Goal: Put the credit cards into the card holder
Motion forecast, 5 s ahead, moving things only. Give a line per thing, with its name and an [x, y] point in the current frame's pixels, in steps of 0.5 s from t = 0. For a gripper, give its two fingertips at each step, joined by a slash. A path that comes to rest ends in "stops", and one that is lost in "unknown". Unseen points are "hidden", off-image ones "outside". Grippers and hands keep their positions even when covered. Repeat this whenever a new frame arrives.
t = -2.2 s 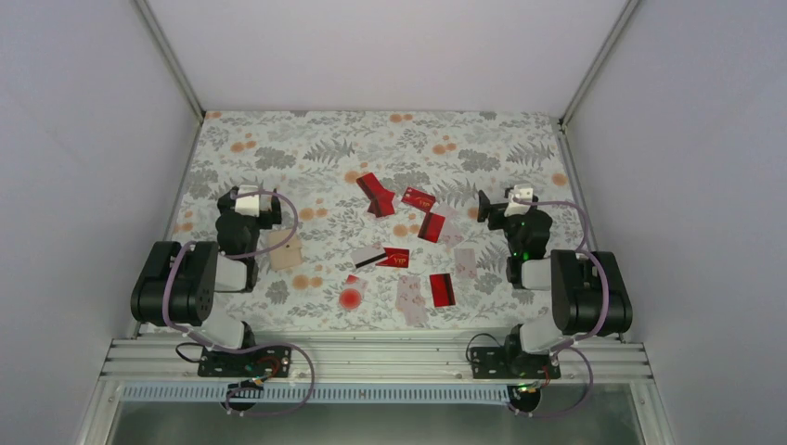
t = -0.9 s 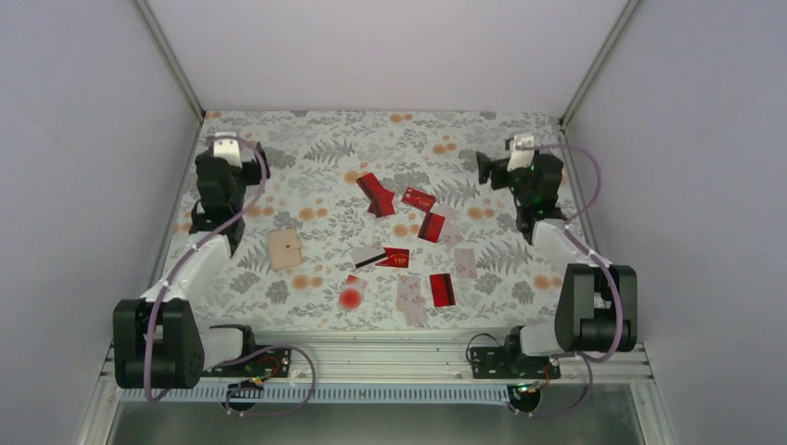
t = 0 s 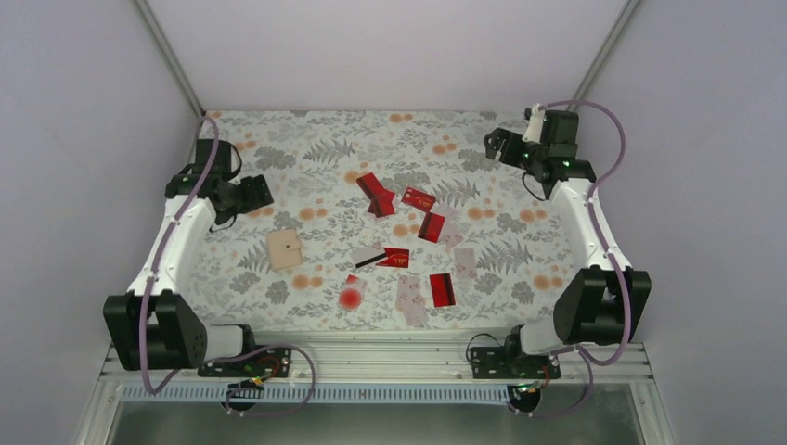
beige card holder: [284, 250] [284, 250] [284, 250] [292, 248] [314, 234] [360, 198] [391, 181] [400, 183] [395, 178] [390, 176] [382, 177]
robot's left gripper: [234, 209]/[269, 195] [255, 230]/[277, 221] [262, 244]/[278, 238] [275, 244]/[281, 241] [295, 227]/[297, 226] [350, 179]/[351, 178] [384, 171]/[385, 171] [384, 168]/[397, 171] [375, 161]/[382, 170] [368, 162]/[372, 172] [351, 161]/[354, 172]
robot's right gripper: [486, 138]/[519, 148] [449, 177]/[482, 183] [441, 195]/[474, 199] [442, 196]/[475, 200] [429, 196]/[460, 200] [406, 194]/[425, 196] [402, 177]/[411, 179] [403, 175]/[404, 175] [400, 164]/[400, 163] [390, 162]/[390, 161] [384, 168]/[383, 167]

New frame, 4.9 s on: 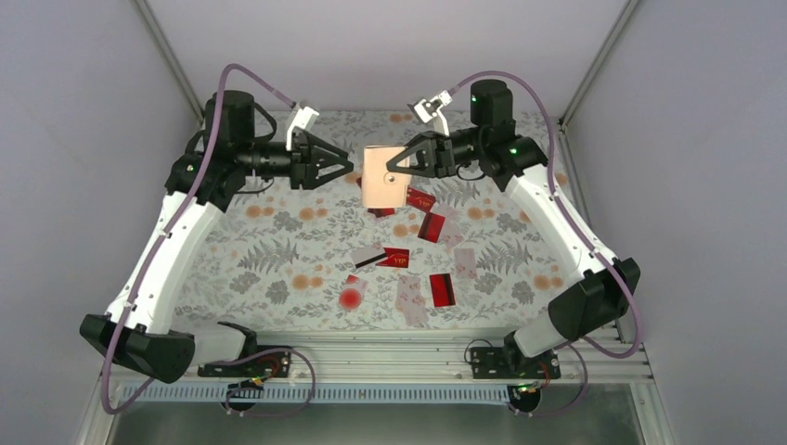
beige card holder: [386, 177] [371, 175] [369, 168] [368, 154] [386, 155] [390, 152] [394, 150] [397, 152] [397, 156] [397, 162] [399, 170]
robot's left gripper: [346, 156]/[352, 166] [357, 171]/[357, 179] [359, 165]/[360, 167] [361, 153]/[362, 154] [380, 153]/[382, 153] [390, 148]/[392, 148] [392, 149]/[394, 149] [394, 151]/[396, 151] [395, 156]/[397, 157] [395, 160]/[397, 161] [396, 167]/[398, 168]
robot's right gripper: [388, 167]/[387, 166] [372, 163]/[371, 163] [365, 158]/[364, 147] [385, 111]/[408, 107] [392, 140]/[412, 137] [393, 154]/[409, 153] [397, 151]/[410, 150] [402, 151]/[410, 150] [407, 155]/[409, 155] [413, 158]/[415, 158] [423, 172]/[435, 170]

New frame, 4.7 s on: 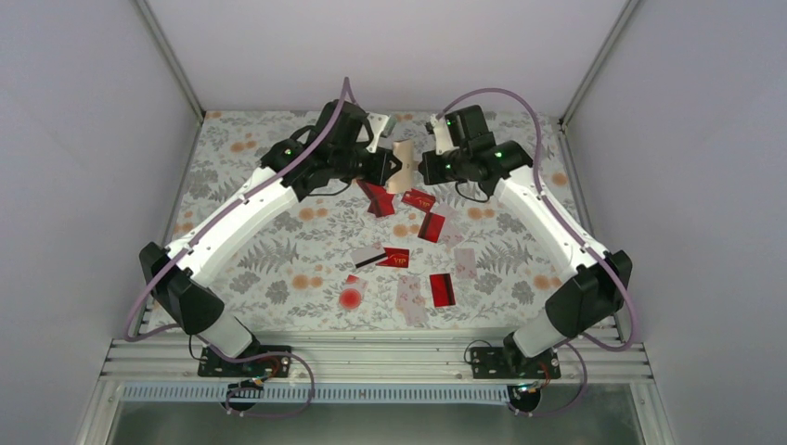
beige card holder: [401, 166] [398, 173] [377, 191] [359, 211] [353, 225] [350, 229] stops
robot's left gripper: [397, 164]/[399, 165] [393, 171]/[395, 172] [373, 187]/[374, 187] [355, 211]/[357, 211] [333, 227]/[351, 223] [323, 225]/[354, 227] [335, 232]/[370, 238] [331, 235]/[365, 242] [333, 234]/[360, 239] [338, 225]/[355, 228] [330, 224]/[360, 230]
robot's right gripper: [422, 167]/[423, 167] [428, 175]/[450, 173] [416, 181]/[431, 182] [412, 187]/[426, 189] [407, 193]/[419, 195] [399, 199]/[411, 200] [403, 204]/[416, 205] stops

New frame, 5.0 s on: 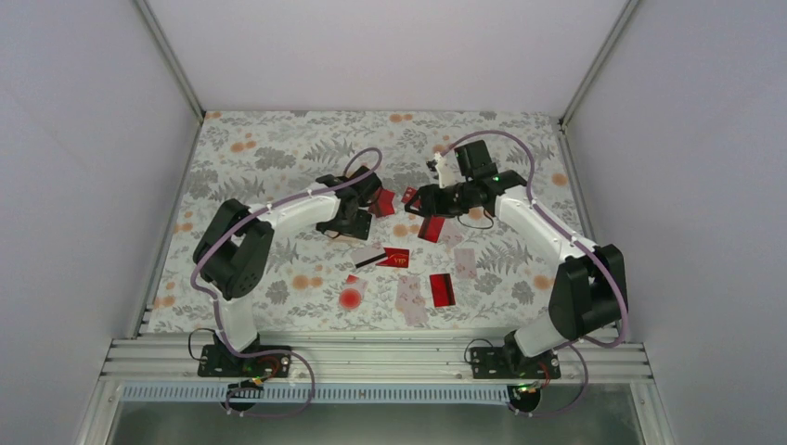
robot's left gripper: [329, 225]/[360, 231] [323, 225]/[357, 230] [325, 229]/[360, 233] [328, 231]/[356, 235] [335, 230]/[360, 231] [335, 233]/[358, 231] [336, 233]/[356, 229] [340, 231]/[357, 226] [340, 230]/[356, 225] [345, 230]/[359, 224] [347, 231]/[360, 224]
robot's right gripper: [406, 208]/[419, 209] [406, 210]/[419, 211] [405, 211]/[418, 212] [404, 211]/[417, 212] [384, 219]/[396, 220] [360, 224]/[370, 226] [354, 219]/[363, 221] [365, 219]/[372, 219] [355, 219]/[360, 220] [360, 220]/[364, 221] [363, 228]/[367, 229]

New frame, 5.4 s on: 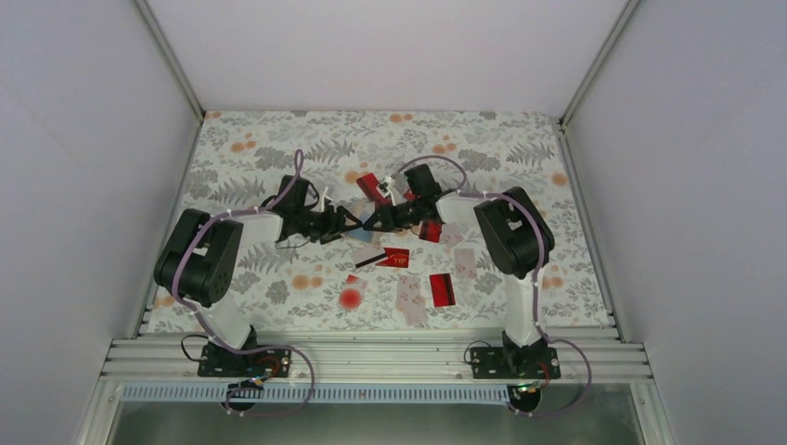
robot's left gripper: [348, 232]/[361, 224] [340, 235]/[359, 223] [355, 225]/[379, 229] [367, 248]/[391, 254] [356, 234]/[384, 241] [333, 231]/[360, 236] [323, 228]/[341, 229] [327, 229]/[341, 230] [326, 229]/[341, 231] [331, 221]/[345, 223] [334, 219]/[348, 221]
robot's right gripper: [364, 228]/[368, 228] [366, 232]/[369, 232] [366, 232]/[370, 232] [366, 232]/[370, 232] [366, 233]/[370, 233] [366, 233]/[370, 233] [366, 232]/[370, 232] [365, 227]/[371, 227] [362, 199]/[374, 197] [377, 192]/[394, 186] [403, 194]/[432, 178]

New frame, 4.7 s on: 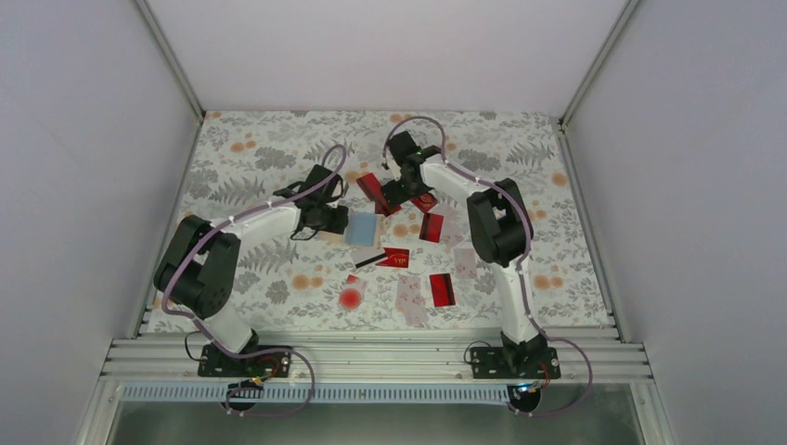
robot's right gripper: [389, 202]/[416, 188] [412, 195]/[440, 179] [410, 202]/[434, 189] [410, 205]/[431, 193] [411, 205]/[430, 195] [413, 203]/[429, 195] [413, 202]/[429, 194] [410, 204]/[431, 195] [403, 207]/[426, 198] stops

